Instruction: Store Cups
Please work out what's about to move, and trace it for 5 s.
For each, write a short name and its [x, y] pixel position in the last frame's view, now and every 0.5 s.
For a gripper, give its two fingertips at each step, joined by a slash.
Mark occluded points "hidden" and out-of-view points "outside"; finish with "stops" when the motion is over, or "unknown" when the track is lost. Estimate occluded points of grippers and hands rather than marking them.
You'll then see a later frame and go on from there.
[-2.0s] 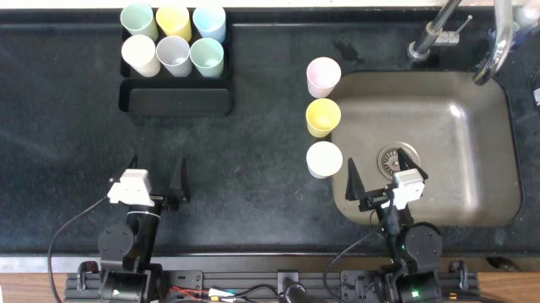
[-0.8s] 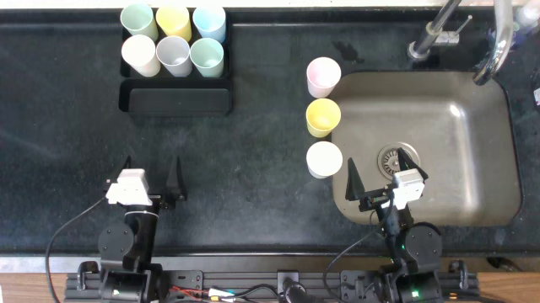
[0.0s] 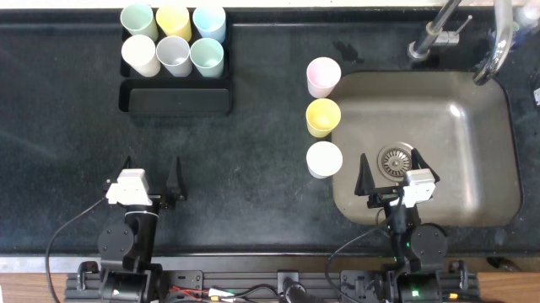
pink cup: [323, 77] [323, 77] [323, 77] [323, 77] [323, 77] [323, 77] [323, 77] [321, 75] [306, 61] [241, 37] [125, 69]
robot's left gripper: [128, 154]/[172, 154] [128, 154]/[172, 154] [128, 144]/[173, 146] [147, 83]/[192, 86] [213, 27]/[256, 25] [280, 52]/[321, 48] [289, 66]/[326, 63] [301, 64]/[316, 63] [298, 71]/[299, 71] [204, 24]/[206, 24] [97, 79]/[98, 79]

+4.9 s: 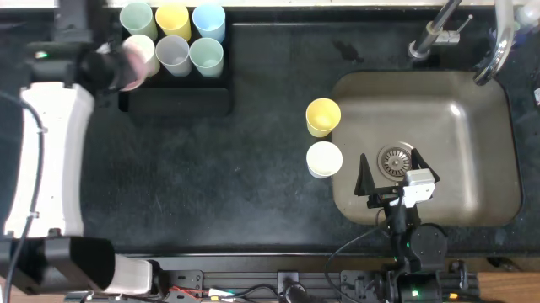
pink cup: [126, 68] [122, 74] [129, 80] [133, 85] [136, 88] [134, 89] stops
robot's left gripper: [110, 74]/[111, 73] [103, 79]/[104, 78] [115, 85]/[116, 84] [120, 90]/[121, 89] [124, 96]/[125, 96] [118, 99]/[134, 93] [83, 76]/[105, 64] [188, 60]/[216, 50] [266, 87]/[294, 84] [285, 102]/[313, 101] [295, 105]/[313, 104]

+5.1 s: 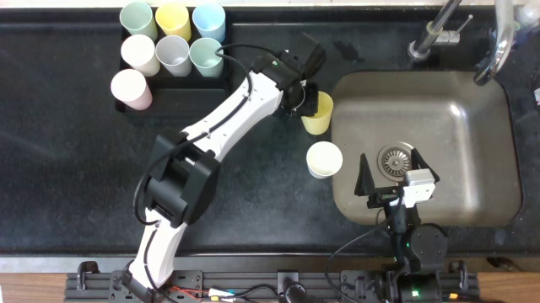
yellow cup: [316, 113] [316, 105] [213, 53] [172, 78] [157, 85] [163, 90] [168, 95] [163, 89] [165, 89] stops
robot's left gripper: [298, 106]/[310, 105] [304, 105]/[305, 105] [199, 57]/[201, 56] [145, 91]/[146, 90] [146, 93]/[147, 92] [160, 96]/[161, 95] [168, 108]/[168, 106] [165, 101]/[165, 100] [169, 104]/[169, 103] [172, 108]/[171, 104] [170, 108]/[169, 97]

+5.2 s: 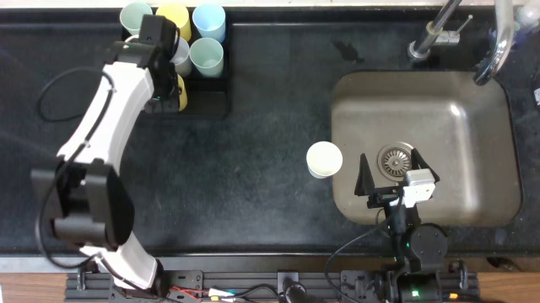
robot's left gripper: [165, 101]/[164, 89] [129, 57]/[126, 33] [77, 10]/outside [102, 108]/[155, 110] [122, 140]/[169, 144] [137, 153]/[180, 156] stops

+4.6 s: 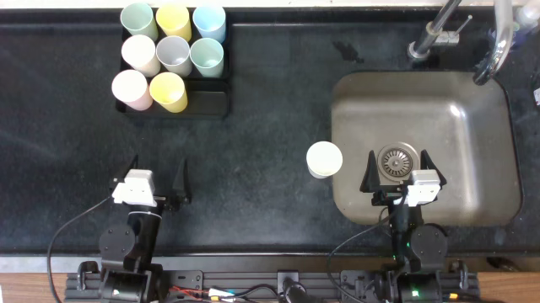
white cup: [324, 160] [324, 160] [324, 160] [324, 160] [324, 160] [324, 160] [324, 160] [321, 154] [287, 130] [253, 107] [219, 83]
robot's right gripper: [376, 153]/[424, 153] [372, 155]/[417, 155] [383, 146]/[436, 145] [355, 152]/[400, 148] [340, 157]/[381, 150] [335, 163]/[367, 155] [335, 158]/[350, 153] [339, 156]/[340, 155] [332, 124]/[333, 124] [279, 70]/[280, 70] [236, 85]/[237, 85]

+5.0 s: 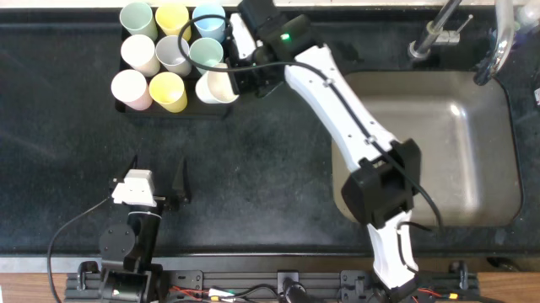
white cup: [219, 83] [219, 86] [219, 90] [217, 91] [213, 92] [209, 91] [204, 91] stops
robot's right gripper: [236, 85]/[237, 85] [231, 93]/[231, 93] [234, 94]/[234, 93] [234, 95]/[235, 95] [228, 94]/[237, 93] [221, 58]/[247, 49] [297, 66]/[344, 50] [366, 123]/[419, 115] [373, 152]/[423, 146] [365, 152]/[413, 144] [362, 154]/[408, 148]

